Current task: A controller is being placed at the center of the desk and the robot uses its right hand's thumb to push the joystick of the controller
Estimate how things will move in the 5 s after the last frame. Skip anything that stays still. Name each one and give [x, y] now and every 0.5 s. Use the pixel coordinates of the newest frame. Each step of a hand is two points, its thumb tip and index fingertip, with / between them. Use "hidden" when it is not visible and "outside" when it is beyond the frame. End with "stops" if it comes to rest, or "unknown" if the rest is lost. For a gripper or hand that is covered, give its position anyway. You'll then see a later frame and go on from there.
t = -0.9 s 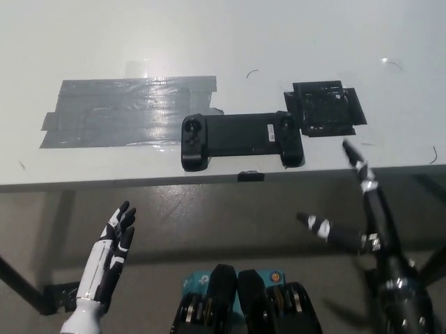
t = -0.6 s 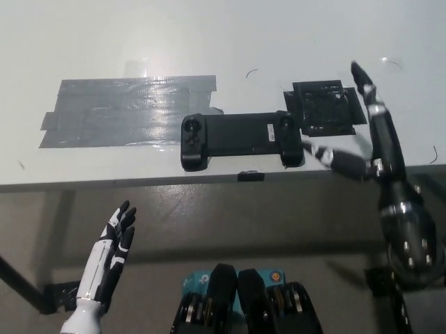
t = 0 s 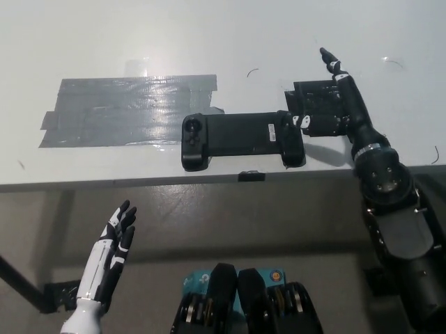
right robot hand: [285, 119]/[321, 49] [279, 125]/[311, 63] [279, 122]/[314, 65] [283, 113]/[314, 63] [280, 90]/[319, 30] [279, 87]/[330, 5] [290, 180]/[338, 100] [293, 247]/[330, 174] [290, 259]/[323, 187] [288, 260]/[319, 188] [287, 261]/[318, 188]

